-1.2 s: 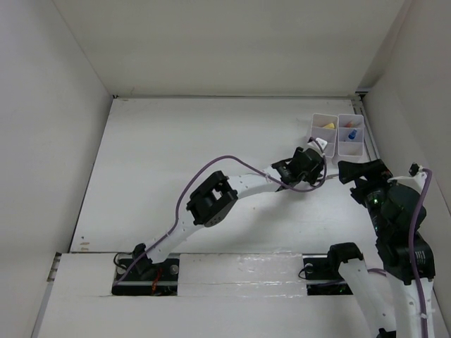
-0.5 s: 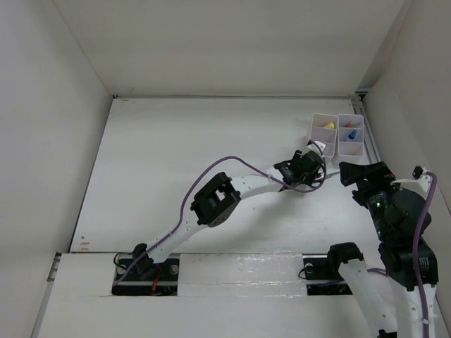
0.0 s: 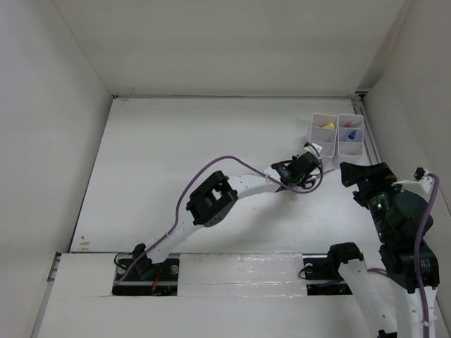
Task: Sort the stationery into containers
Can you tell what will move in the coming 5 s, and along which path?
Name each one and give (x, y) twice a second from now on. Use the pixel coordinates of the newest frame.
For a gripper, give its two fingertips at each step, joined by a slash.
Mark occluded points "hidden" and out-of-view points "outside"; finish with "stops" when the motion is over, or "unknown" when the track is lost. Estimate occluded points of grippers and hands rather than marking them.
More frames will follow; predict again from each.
black-handled scissors: (314, 177) (295, 188) (276, 185) (276, 169) (278, 163) (281, 164) (287, 153) (308, 143) (329, 146) stops
robot's left gripper: (298, 176)/(300, 178) (283, 189)/(284, 190) (261, 181)/(262, 181) (258, 167)/(259, 168) (261, 165)/(262, 165) (262, 165)/(263, 166) (254, 163)/(272, 169) (221, 160)/(250, 162) (183, 173)/(213, 170) (179, 178)/(209, 176) (180, 179)/(210, 177)
robot's right gripper: (344, 162)/(359, 178) (340, 162)/(355, 177) (304, 161)/(320, 171) (284, 170)/(294, 176) (281, 164)/(287, 167) (280, 157)/(281, 158) (282, 152)/(282, 152) (312, 135)/(312, 135) (350, 132)/(350, 132) (346, 142)/(346, 142) (343, 141)/(343, 141)

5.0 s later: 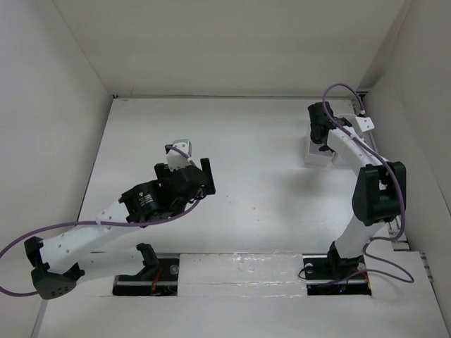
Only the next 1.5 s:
robot's left gripper: (180, 179)/(210, 177) (181, 179)/(211, 177) (181, 175)/(211, 173) (150, 167)/(181, 158)
robot's right gripper: (343, 141)/(343, 141) (336, 131)/(344, 147) (320, 110)/(342, 127) (317, 147)/(344, 152)

